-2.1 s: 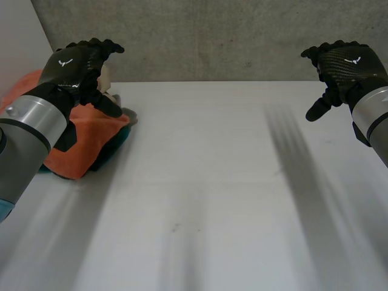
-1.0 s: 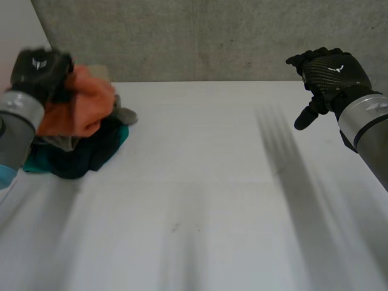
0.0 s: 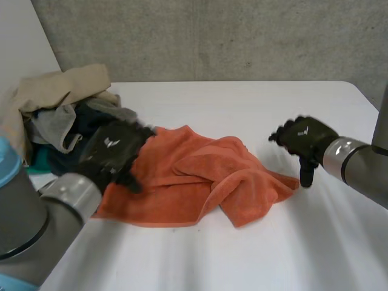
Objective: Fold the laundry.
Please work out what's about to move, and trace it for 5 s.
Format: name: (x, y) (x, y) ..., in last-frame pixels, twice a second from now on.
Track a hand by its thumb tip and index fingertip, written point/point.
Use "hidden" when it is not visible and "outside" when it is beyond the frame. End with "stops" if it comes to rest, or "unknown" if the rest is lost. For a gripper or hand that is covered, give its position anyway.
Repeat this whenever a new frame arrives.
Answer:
orange towel: (195, 177) (197, 175) (199, 173) (209, 136) (227, 76) (236, 79) (235, 125) (240, 142) (244, 165) (247, 165) (270, 170)
left robot hand: (139, 190)/(155, 133) (123, 188)/(137, 147) (108, 186)/(120, 161) (79, 116)/(83, 102) outside outside (120, 122)/(123, 106) (120, 134)/(124, 117) (124, 148)/(133, 127) (133, 140)/(148, 99) (136, 155)/(152, 102)
right robot hand: (306, 185)/(270, 139) (305, 177)/(280, 143) (305, 169)/(290, 148) outside outside outside (344, 147)/(335, 133) (354, 160)/(346, 148) (367, 158)/(353, 138) (366, 155)/(349, 116) outside

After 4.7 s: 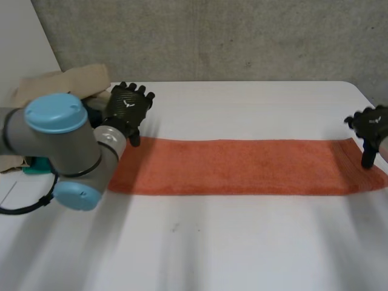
orange towel: (247, 167) (285, 173) (264, 174) (243, 176) (227, 176) (225, 178) (215, 180) (212, 182) (212, 182) (213, 180) (277, 141)
left robot hand: (136, 145)/(153, 95) (136, 162)/(152, 107) (146, 165)/(165, 109) (157, 168)/(178, 111) (158, 169)/(179, 110) (205, 167)/(223, 110) (190, 195)/(202, 145) (187, 181)/(206, 129) (209, 182)/(243, 127) (214, 186)/(252, 130) (217, 178)/(258, 120)
right robot hand: (366, 166)/(346, 121) outside outside (303, 201)/(287, 179) (225, 201)/(200, 178) (251, 176)/(240, 126) (243, 190)/(233, 138) (260, 190)/(251, 136) (238, 219)/(236, 165) (230, 203)/(229, 172) (299, 145)/(298, 124)

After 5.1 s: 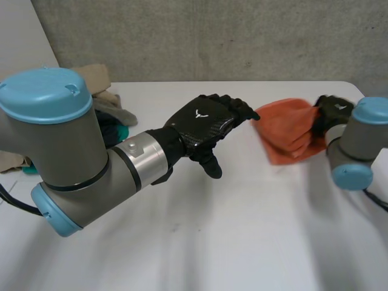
orange towel: (293, 131) (369, 119) (371, 122) stops
khaki shorts: (50, 104) (50, 104) (50, 104) (53, 102) (84, 86) (129, 100) (171, 142) (214, 183) (229, 135) (216, 127) (170, 153)
left robot hand: (218, 176)/(259, 118) (235, 176)/(280, 113) (235, 180)/(279, 118) (105, 126)/(121, 94) (98, 64)/(104, 39) (146, 71)/(150, 44) (174, 129)/(176, 101) (202, 186)/(202, 159) (191, 95)/(192, 67) (170, 81)/(170, 61) (128, 99)/(126, 82)
right robot hand: (316, 132)/(316, 112) outside outside (323, 180)/(292, 127) (331, 175)/(303, 121) (328, 170)/(305, 121) (315, 167)/(297, 129) (302, 163)/(288, 137) (329, 59)/(319, 35) (303, 70)/(293, 42) (259, 105)/(245, 54)

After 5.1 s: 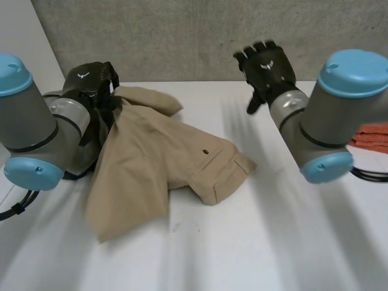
khaki shorts: (159, 159) (166, 163) (191, 167) (229, 171) (244, 173) (242, 174) (244, 138) (228, 88) (208, 137) stops
left robot hand: (118, 103)/(116, 86) (118, 127)/(120, 82) (136, 156)/(143, 106) (180, 216)/(198, 165) (212, 272)/(237, 223) (217, 265)/(241, 228) (184, 149)/(201, 106) outside (137, 49)/(129, 11) (147, 97)/(146, 67) (157, 146)/(162, 123)
right robot hand: (250, 112)/(235, 55) (244, 179)/(236, 133) (264, 158)/(258, 115) (299, 139)/(279, 91) (346, 176)/(304, 143) (320, 163)/(301, 147) (358, 97)/(347, 82) outside (293, 88)/(293, 34) (296, 111)/(291, 73) (300, 134)/(289, 111)

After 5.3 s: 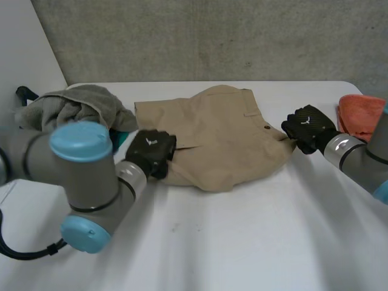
khaki shorts: (211, 138) (221, 167) (224, 168) (225, 168) (230, 183) (227, 186) (222, 180) (220, 175) (211, 156) (215, 149) (222, 145)
left robot hand: (162, 175)/(172, 157) (150, 180)/(161, 163) (160, 208)/(169, 183) (162, 215)/(173, 192) (142, 243)/(157, 221) (144, 205)/(157, 187) (153, 161)/(162, 146) (151, 147)/(159, 133) (152, 119)/(159, 103) (153, 115)/(161, 87) (154, 117)/(165, 74)
right robot hand: (301, 149)/(288, 135) (318, 173)/(307, 162) (305, 167)/(295, 155) (302, 174)/(291, 160) (332, 208)/(308, 187) (333, 201)/(306, 168) (319, 182)/(298, 149) (316, 173)/(300, 143) (314, 128)/(304, 85) (310, 129)/(301, 82) (305, 141)/(296, 93)

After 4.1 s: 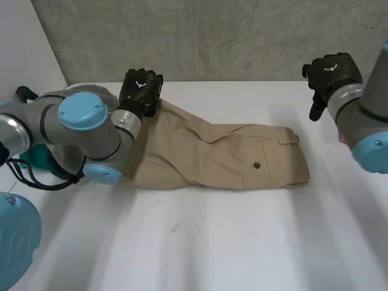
khaki shorts: (210, 153) (216, 148) (223, 144) (246, 146) (255, 152) (237, 158) (235, 161) (234, 162) (234, 155) (235, 139) (236, 123)
left robot hand: (152, 113)/(159, 97) (153, 115)/(162, 84) (154, 117)/(165, 71) (153, 125)/(166, 71) (151, 132)/(165, 75) (178, 132)/(194, 72) (220, 142)/(240, 88) (221, 132)/(250, 70) (222, 129)/(257, 62) (223, 135)/(261, 69) (224, 141)/(264, 75)
right robot hand: (313, 119)/(305, 74) (309, 131)/(300, 84) (304, 143)/(295, 95) (328, 148)/(319, 112) (298, 161)/(283, 141) (237, 165)/(218, 132) (267, 155)/(254, 105) (273, 173)/(253, 122) (273, 174)/(251, 126) (264, 149)/(248, 110) (255, 123)/(244, 94)

